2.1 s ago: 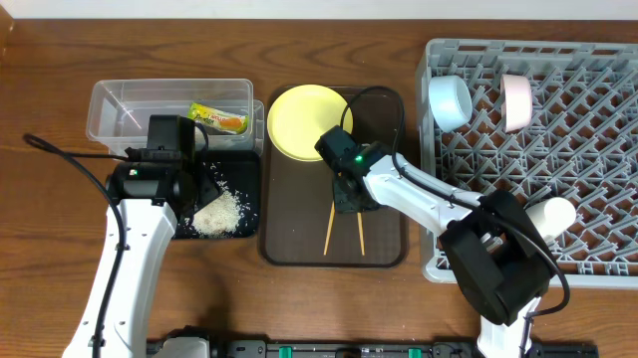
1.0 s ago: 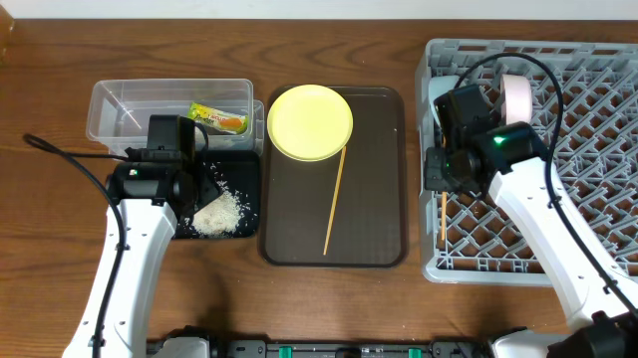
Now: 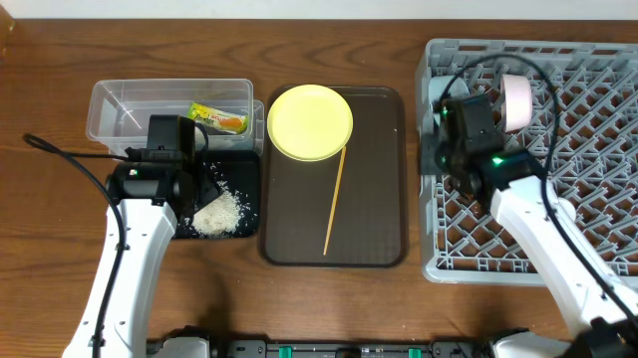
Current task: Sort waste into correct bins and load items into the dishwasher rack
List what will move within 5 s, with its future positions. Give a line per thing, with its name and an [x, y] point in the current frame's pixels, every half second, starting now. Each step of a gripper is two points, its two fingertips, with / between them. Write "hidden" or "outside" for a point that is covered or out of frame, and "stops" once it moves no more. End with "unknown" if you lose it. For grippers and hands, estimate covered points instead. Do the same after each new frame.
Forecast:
wooden chopstick: [335, 200] [335, 200] [352, 202] [373, 193] [425, 177] [441, 187] [437, 191] stops
yellow plate: [310, 122] [310, 122] [310, 122] [310, 122] [310, 122] [310, 122] [310, 122] [310, 122] [312, 131] [316, 153] [380, 131]
right gripper: [431, 164]/[445, 164] [347, 185]/[363, 188] [355, 195]/[366, 196] [369, 195]/[377, 193] [421, 178]/[429, 177] [439, 179]/[450, 179] [410, 166]/[421, 171] [369, 144]/[377, 157] [347, 137]/[352, 151] [351, 151]/[354, 157] [419, 137]/[423, 143]

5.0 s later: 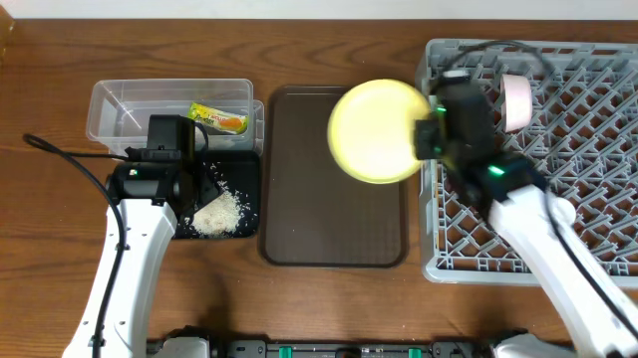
yellow plate: [380, 131] [494, 141] [491, 162] stops
left gripper: [159, 187]/[212, 187] [159, 187]/[212, 187] [159, 187]/[212, 187] [159, 187]/[212, 187] [164, 189]/[225, 192] [158, 202]/[225, 205] [155, 204]/[222, 207] [152, 207]/[220, 209] stops
right gripper: [419, 137]/[423, 143] [506, 147]/[514, 151] [493, 165]/[502, 167] [482, 151]/[500, 156] [486, 176]/[529, 168] [489, 212]/[548, 202] [494, 208]/[555, 203] [499, 203]/[563, 205] [501, 200]/[566, 206] [490, 201]/[554, 204] [479, 203]/[543, 202]

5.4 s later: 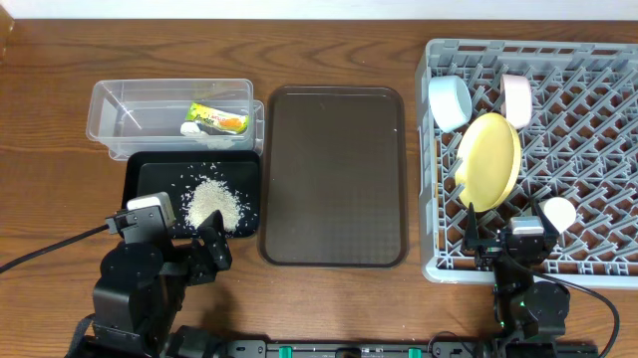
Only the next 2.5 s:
left gripper: [150, 209]/[217, 211] [149, 213]/[218, 215] [144, 208]/[213, 207] [152, 199]/[217, 194] [172, 205]/[232, 199] [172, 206]/[234, 201]

